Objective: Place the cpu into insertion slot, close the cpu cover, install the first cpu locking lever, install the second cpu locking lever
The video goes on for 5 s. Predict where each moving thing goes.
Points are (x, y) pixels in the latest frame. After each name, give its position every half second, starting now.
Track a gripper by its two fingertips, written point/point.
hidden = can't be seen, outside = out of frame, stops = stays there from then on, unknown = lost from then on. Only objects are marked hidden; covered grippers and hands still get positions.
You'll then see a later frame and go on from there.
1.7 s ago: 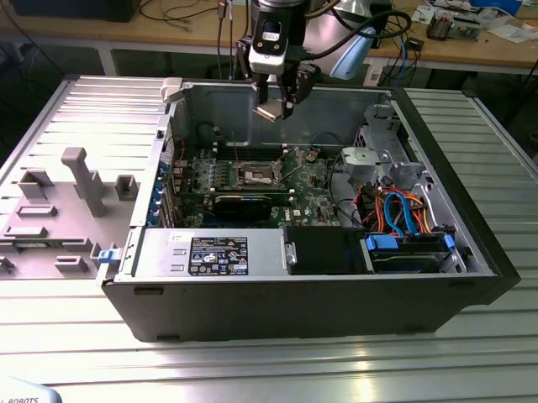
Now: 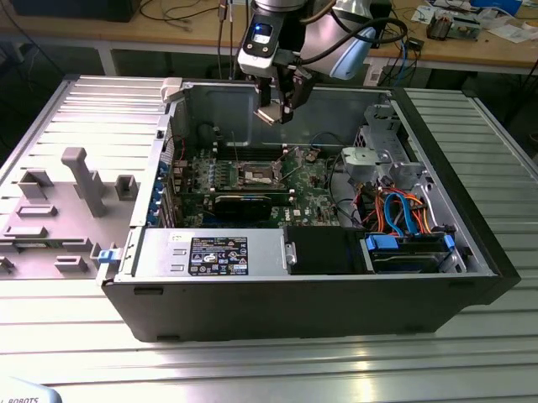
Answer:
gripper: (284, 120)/(266, 108) (284, 120)/(266, 108) (284, 120)/(266, 108) (284, 120)/(266, 108) (283, 122)/(266, 109) (282, 125)/(267, 112) (282, 126)/(267, 112) (282, 126)/(268, 113) (281, 131)/(269, 116) stops

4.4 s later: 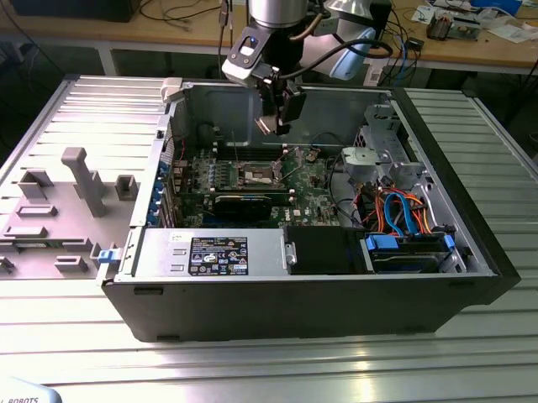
gripper: (281, 132)/(269, 117) (281, 132)/(269, 117) (281, 132)/(269, 117) (280, 133)/(269, 118) (280, 134)/(270, 118) (280, 134)/(270, 118) (280, 134)/(270, 119) (278, 136)/(269, 121) (277, 142)/(270, 127) stops

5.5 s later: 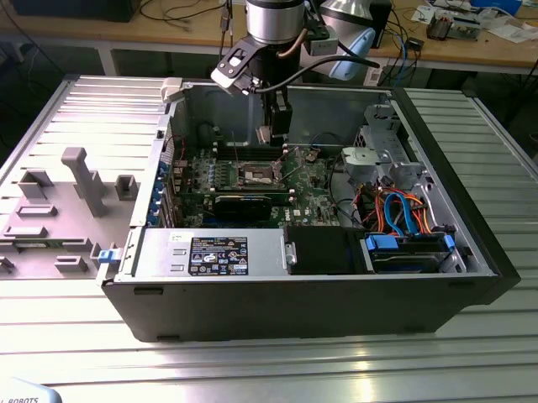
silver CPU chip: (270, 133) (270, 133) (270, 135) (270, 138) (270, 140) (270, 141) (270, 142) stops
gripper: (276, 144)/(271, 128) (276, 144)/(271, 128) (275, 145)/(272, 129) (274, 146)/(272, 130) (273, 150)/(272, 134) (273, 151)/(272, 135) stops

